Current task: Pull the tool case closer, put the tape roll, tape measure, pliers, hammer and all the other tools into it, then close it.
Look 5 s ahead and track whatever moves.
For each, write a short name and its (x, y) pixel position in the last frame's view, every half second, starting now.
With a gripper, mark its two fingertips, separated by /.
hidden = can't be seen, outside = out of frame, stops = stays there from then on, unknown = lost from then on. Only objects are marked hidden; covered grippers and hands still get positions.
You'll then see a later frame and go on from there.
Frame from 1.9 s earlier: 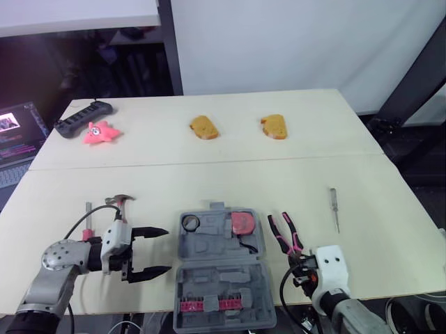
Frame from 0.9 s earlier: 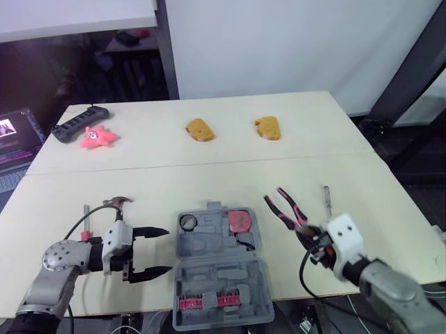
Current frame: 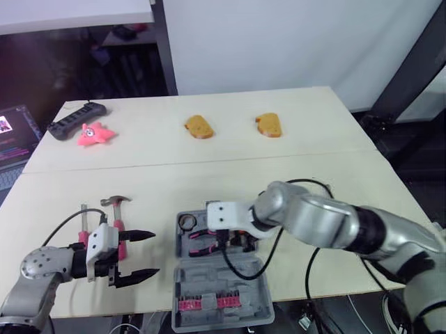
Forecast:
pink and black pliers: (217, 242) (205, 244) (204, 243) (203, 243) (203, 243) (206, 245) (207, 246) (207, 245) (208, 244) (211, 235) (214, 228)
grey tool case: (220, 267) (218, 267) (218, 267) (217, 267) (217, 267) (219, 269) (219, 270) (219, 269) (220, 267) (222, 258) (225, 249)
thin clear tester screwdriver: hidden (325, 202) (325, 202) (325, 202) (325, 202) (325, 205) (326, 207) (328, 206) (330, 207) stops
left gripper: (156, 235)/(160, 269) (157, 236)/(162, 271) (157, 235)/(162, 270) (157, 235)/(162, 269) (157, 235)/(162, 269) (156, 235)/(161, 269) (155, 233)/(161, 267) (165, 243)/(168, 264) (182, 260)/(180, 262) (186, 251)/(184, 253) (189, 243)/(187, 245)
right gripper: (227, 245)/(228, 238) (217, 246)/(218, 239) (213, 249)/(214, 235) (214, 249)/(214, 238) (206, 247)/(206, 241) (201, 248)/(201, 244) (204, 230)/(204, 227) (227, 233)/(228, 230) (263, 259)/(263, 255) (261, 248)/(261, 245) (257, 238)/(257, 235)

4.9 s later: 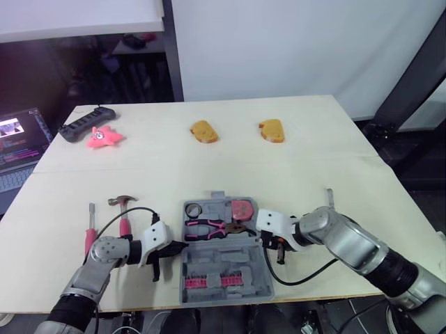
pink and black pliers: (214, 229) (216, 224) (222, 209) (221, 207) (217, 209) (209, 212) (202, 216) (197, 218) (195, 219) (204, 221) (207, 221)
grey tool case: (224, 250) (227, 244) (230, 229) (229, 226) (224, 228) (218, 232) (211, 236) (206, 239) (204, 240) (212, 242) (216, 242)
thin clear tester screwdriver: (332, 208) (332, 208) (333, 208) (330, 207) (328, 206) (324, 205) (321, 203) (318, 202) (319, 202) (328, 206) (330, 206)
left gripper: (189, 244)/(187, 246) (192, 239)/(190, 241) (198, 220)/(196, 222) (197, 218)/(195, 220) (193, 220)/(191, 222) (185, 225)/(183, 227) (178, 230)/(176, 232) (172, 233)/(170, 235) (170, 234)/(168, 236) (179, 235)/(176, 237) (182, 235)/(180, 237)
right gripper: (259, 240)/(259, 237) (253, 230)/(253, 227) (258, 220)/(258, 216) (256, 217)/(256, 213) (252, 217)/(252, 214) (244, 219)/(244, 216) (237, 221)/(237, 217) (232, 222)/(232, 219) (230, 224)/(230, 220) (239, 228)/(239, 224) (242, 228)/(242, 225)

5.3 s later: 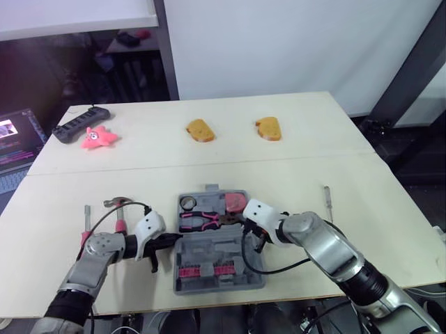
grey tool case: (217, 241) (217, 236) (216, 234) (217, 234) (217, 234) (216, 234) (216, 234) (217, 234) (214, 234) stops
thin clear tester screwdriver: (329, 206) (330, 206) (330, 206) (331, 206) (330, 205) (329, 206) (329, 206) (331, 206) (318, 210) (275, 239) (279, 246)
left gripper: (183, 235)/(181, 237) (185, 229)/(183, 231) (185, 227)/(183, 229) (128, 214)/(136, 230) (55, 219)/(73, 240) (34, 242)/(57, 260) (95, 234)/(110, 259) (157, 230)/(162, 265) (164, 228)/(167, 265) (167, 221)/(172, 255) (168, 220)/(173, 254)
right gripper: (243, 228)/(243, 224) (243, 223)/(243, 220) (242, 222)/(242, 219) (279, 230)/(290, 213) (332, 250)/(352, 225) (364, 263)/(388, 242) (341, 241)/(367, 228) (323, 208)/(341, 208) (316, 213)/(321, 213) (274, 242)/(279, 241) (283, 229)/(298, 225)

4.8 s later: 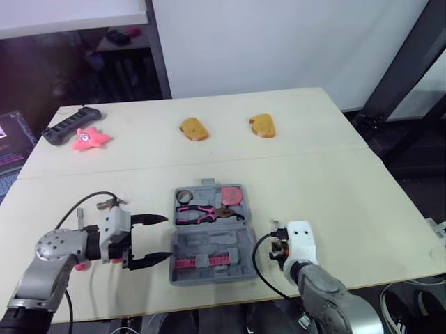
thin clear tester screwdriver: (279, 246) (280, 246) (281, 246) (285, 242) (309, 247) (307, 249) (284, 243) stops
left gripper: (169, 219)/(173, 253) (168, 221)/(173, 255) (177, 222)/(180, 258) (177, 221)/(180, 257) (176, 221)/(179, 256) (177, 220)/(181, 254) (178, 219)/(181, 254) (173, 219)/(177, 254) stops
right gripper: (275, 244)/(283, 244) (297, 207)/(321, 198) (269, 229)/(291, 224) (281, 230)/(293, 229) (311, 244)/(314, 242) (307, 252)/(310, 249) (281, 247)/(290, 247) (276, 249)/(301, 249) (273, 238)/(300, 238) (272, 240)/(297, 240) (278, 244)/(291, 244)

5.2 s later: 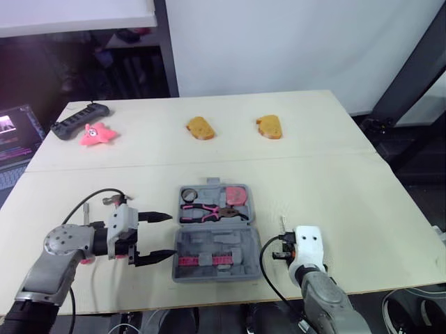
thin clear tester screwdriver: (286, 244) (285, 243) (286, 243) (285, 243) (284, 241) (286, 240) (290, 234) (303, 232) (305, 234) (300, 238) (287, 244)
left gripper: (173, 217)/(177, 251) (173, 217)/(177, 251) (174, 216)/(178, 251) (177, 215)/(182, 249) (179, 216)/(186, 249) (177, 215)/(186, 247) (174, 214)/(185, 245) stops
right gripper: (283, 246)/(289, 246) (280, 240)/(289, 240) (281, 234)/(301, 227) (282, 242)/(293, 221) (279, 240)/(297, 239) (284, 240)/(290, 241) (286, 234)/(291, 235) (301, 235)/(306, 232) (300, 237)/(308, 232) (290, 239)/(302, 234) (282, 250)/(300, 242)

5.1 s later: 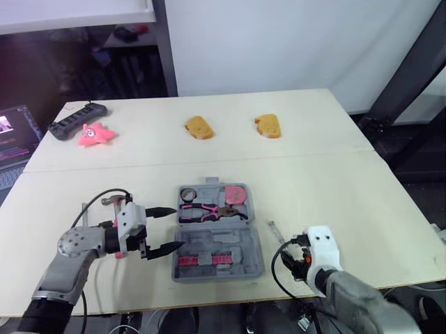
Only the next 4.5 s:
thin clear tester screwdriver: (284, 245) (285, 246) (272, 229) (234, 203) (206, 227) (205, 232) stops
left gripper: (177, 211)/(185, 242) (176, 208)/(184, 239) (172, 205)/(180, 236) (160, 208)/(167, 238) (151, 220)/(157, 251) stops
right gripper: (282, 253)/(300, 244) (277, 249)/(297, 241) (271, 232)/(275, 228) (233, 205)/(235, 201) (207, 229)/(207, 225) (204, 234)/(204, 230) (202, 238)/(203, 229) (204, 239)/(204, 229) (209, 236)/(209, 232) (208, 237)/(208, 233)

